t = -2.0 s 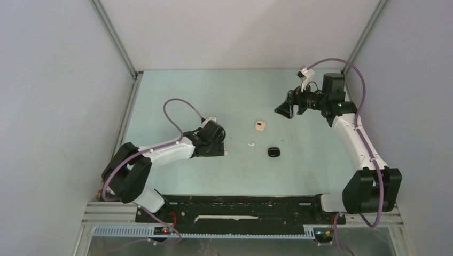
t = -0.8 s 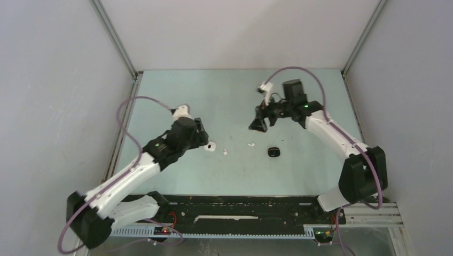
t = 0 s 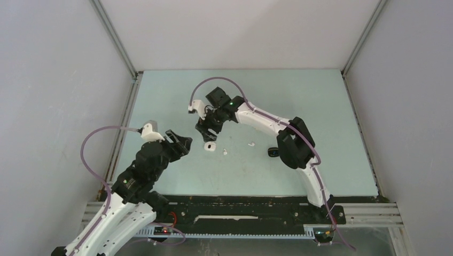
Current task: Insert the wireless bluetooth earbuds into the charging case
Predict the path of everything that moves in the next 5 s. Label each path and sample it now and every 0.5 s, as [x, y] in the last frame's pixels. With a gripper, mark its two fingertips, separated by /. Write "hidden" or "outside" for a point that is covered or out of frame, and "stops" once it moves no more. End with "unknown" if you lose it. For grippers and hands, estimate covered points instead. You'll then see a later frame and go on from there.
white charging case: [210, 146] hidden [210, 146] [224, 142] [233, 140] [233, 141] [233, 141] [235, 152] [238, 161] [241, 160] [242, 160]
robot's left gripper: [179, 143]/[191, 138] [179, 146]/[191, 141] [180, 146]/[191, 141] [191, 146]/[200, 142] [222, 143]/[228, 142] [232, 143]/[235, 142] [234, 146]/[236, 144] [235, 152]/[236, 153] [239, 164]/[241, 168] [242, 160]/[244, 163] [244, 158]/[247, 165]
robot's right gripper: [205, 141]/[209, 129] [210, 152]/[213, 140] [211, 150]/[213, 143] [228, 146]/[230, 138] [236, 144]/[238, 135] [234, 148]/[235, 139] [236, 149]/[237, 140] [244, 146]/[245, 135] [250, 158]/[248, 152] [247, 164]/[245, 158] [248, 163]/[247, 159]

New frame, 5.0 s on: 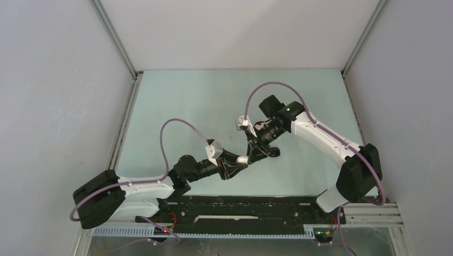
white charging case: [242, 160] [243, 160] [244, 160] [244, 160] [246, 161] [246, 163] [245, 163] [248, 165] [249, 165] [243, 157] [227, 147]
robot's left gripper: [245, 158]/[248, 164] [246, 160]/[249, 166] [246, 161]/[248, 167] [247, 163]/[248, 166] [248, 163]/[249, 166] [248, 164]/[249, 167] [248, 164]/[249, 167] [249, 169]/[250, 172] [250, 170]/[250, 173] [246, 158]/[247, 161] [228, 151]/[230, 154]
robot's right gripper: [248, 163]/[247, 159] [250, 162]/[249, 158] [250, 162]/[249, 158] [250, 162]/[249, 158] [251, 160]/[250, 154] [253, 164]/[249, 148] [250, 167]/[247, 151] [251, 161]/[250, 146] [253, 156]/[254, 141] [263, 132]/[273, 119] [260, 133]/[266, 130]

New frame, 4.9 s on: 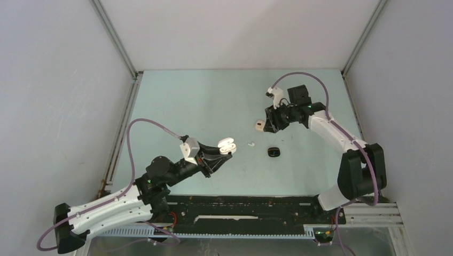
robot's right gripper: [264, 130]/[269, 126] [252, 139]/[260, 137] [247, 138]/[255, 135] [248, 140]/[254, 137] [249, 145]/[256, 141] [252, 145]/[257, 142] [251, 145]/[256, 142] [251, 145]/[254, 143] [254, 143]/[254, 143] [259, 112]/[259, 112] [247, 120]/[247, 119]

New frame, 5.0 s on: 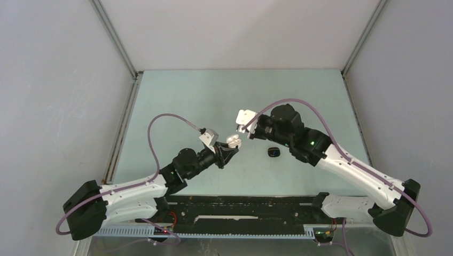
white charging case: [234, 141] hidden hidden [230, 137] [230, 137] [230, 137] [231, 137] [230, 137] [221, 137] [206, 140] [205, 142]
white earbud: hidden hidden hidden hidden hidden hidden [233, 139] [233, 138] [223, 138] [209, 141] [208, 143]
robot's left gripper: [235, 146]/[237, 148] [237, 144]/[239, 146] [236, 142]/[238, 144] [235, 141]/[237, 144] [234, 142]/[236, 145] [234, 143]/[236, 145] [234, 142]/[236, 144] [232, 141]/[234, 143] [226, 143]/[228, 145] [209, 147]/[211, 149] [208, 147]/[210, 149]
robot's right gripper: [247, 120]/[247, 119] [240, 128]/[240, 127] [237, 130]/[237, 130] [236, 132]/[236, 131] [234, 134]/[234, 133] [234, 138]/[234, 130] [245, 135]/[247, 124] [259, 120]/[263, 113] [244, 136]/[248, 129] [228, 132]/[230, 130] [224, 144]/[227, 141]

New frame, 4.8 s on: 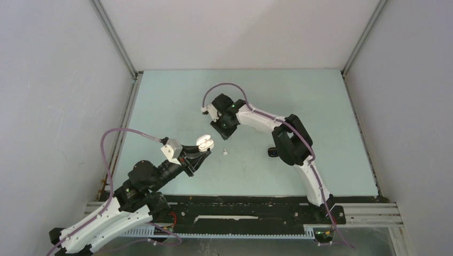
white earbud: [225, 152] [225, 152] [226, 152] hidden [230, 151] [230, 151] [230, 151] [230, 152] hidden hidden [237, 145]
robot's right gripper: [224, 139]/[227, 136] [223, 147]/[225, 144] [223, 153]/[226, 148] [230, 152]/[234, 146] [234, 150]/[236, 146] [235, 149]/[236, 144] [230, 152]/[230, 148] [230, 151]/[229, 149] [230, 152]/[229, 149] [229, 150]/[229, 150] [242, 133]/[242, 133]

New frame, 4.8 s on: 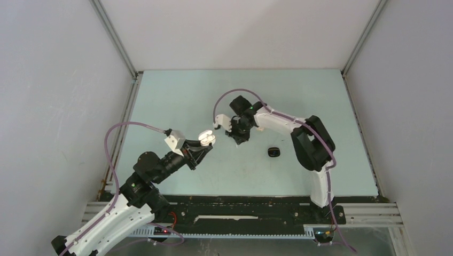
white charging case: [207, 138] [211, 136] [216, 134] hidden hidden hidden hidden hidden [216, 138] [218, 144] hidden
white earbud: [210, 139] hidden hidden hidden hidden hidden hidden hidden [219, 142] [221, 145] hidden
white earbud: [237, 145] hidden hidden hidden hidden hidden hidden hidden [214, 140] [216, 147] hidden
robot's left gripper: [210, 143]/[212, 145] [215, 140]/[217, 142] [220, 138]/[221, 140] [221, 139]/[222, 141] [221, 141]/[223, 143] [220, 140]/[222, 142] [219, 139]/[220, 142] [218, 139]/[220, 141] [217, 141]/[218, 144] [220, 151]/[222, 154] [220, 152]/[221, 155]
robot's right gripper: [238, 142]/[238, 141] [241, 120]/[241, 120] [230, 125]/[230, 125] [223, 124]/[224, 124] [216, 130]/[216, 130] [214, 131]/[214, 130] [213, 134]/[214, 129] [214, 137]/[214, 127] [244, 125]/[246, 113] [240, 134]/[239, 129] [236, 154]/[234, 148]

